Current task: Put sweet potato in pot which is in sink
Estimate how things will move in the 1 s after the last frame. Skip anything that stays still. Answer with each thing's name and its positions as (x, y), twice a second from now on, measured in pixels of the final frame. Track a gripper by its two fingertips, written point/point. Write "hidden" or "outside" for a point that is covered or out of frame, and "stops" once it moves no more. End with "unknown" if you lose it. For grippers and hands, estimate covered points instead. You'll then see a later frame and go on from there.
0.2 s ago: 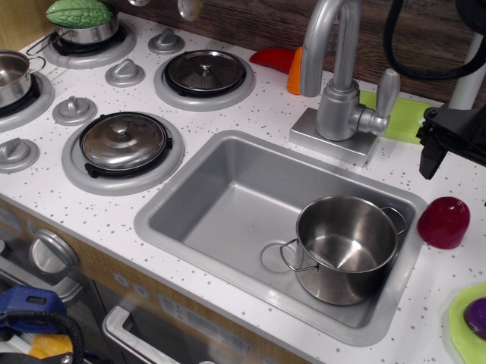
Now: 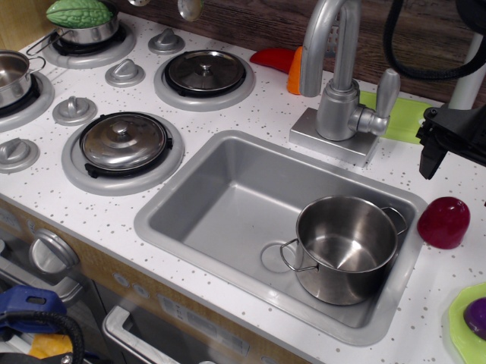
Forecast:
black gripper: (427, 177)/(484, 206) (418, 203)/(478, 232) (418, 219)/(469, 243)

